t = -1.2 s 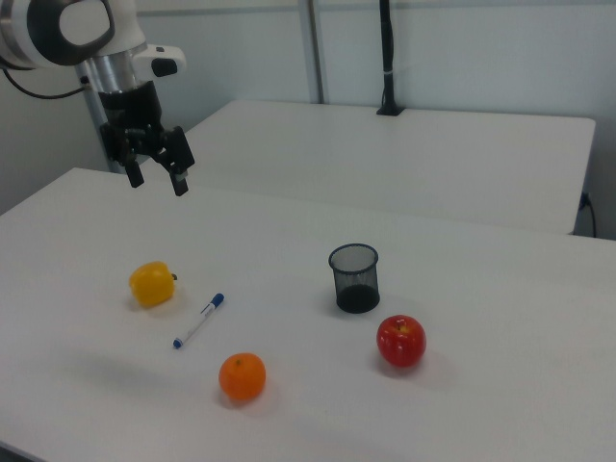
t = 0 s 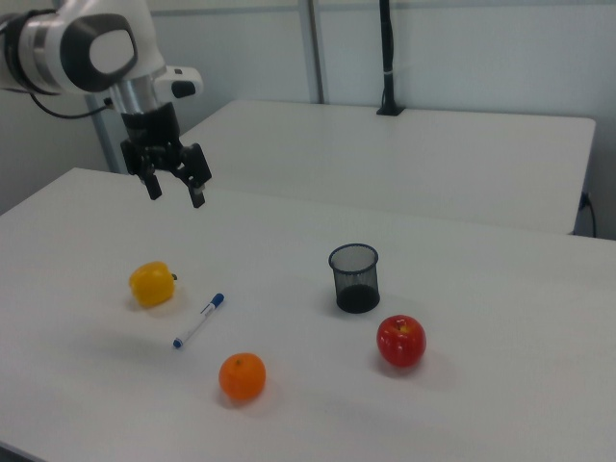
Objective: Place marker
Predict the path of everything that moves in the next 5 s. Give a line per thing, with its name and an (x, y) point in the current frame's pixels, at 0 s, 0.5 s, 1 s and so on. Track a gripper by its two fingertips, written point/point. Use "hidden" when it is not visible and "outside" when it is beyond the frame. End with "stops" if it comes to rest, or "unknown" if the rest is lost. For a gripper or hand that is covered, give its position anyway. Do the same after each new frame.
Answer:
blue and white marker: (199, 320) (199, 320) (199, 320) (199, 320) (199, 320) (199, 320) (195, 304) (187, 272) (188, 249) (220, 239) (281, 217)
gripper: (198, 204)/(158, 197) (217, 247)/(179, 239) (224, 282)/(187, 274) (231, 304)/(195, 296) (226, 308)/(202, 303) (217, 310)/(206, 307) (213, 309)/(206, 307) (208, 281)/(201, 280) (201, 233)/(194, 231) (248, 227)/(242, 225) (315, 200)/(308, 198)

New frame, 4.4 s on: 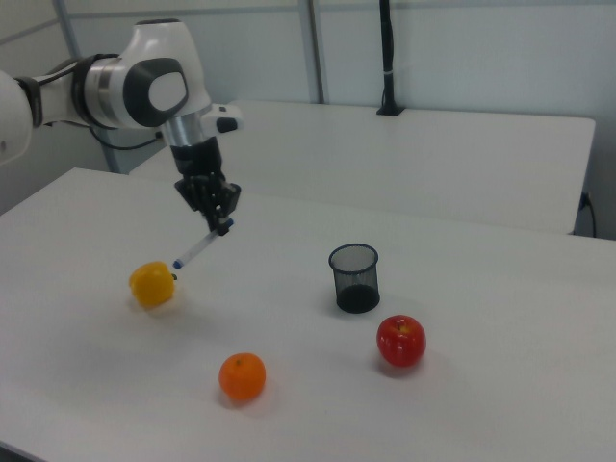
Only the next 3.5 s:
blue and white marker: (203, 244) (264, 223) (322, 204) (341, 214) (352, 227) (360, 242) (359, 256) (359, 269)
gripper: (225, 233)/(218, 232) (300, 207)/(293, 205) (338, 186)/(332, 184) (358, 186)/(351, 184) (371, 212)/(364, 210) (376, 218)/(361, 213) (382, 219)/(347, 208) (351, 207)/(316, 197)

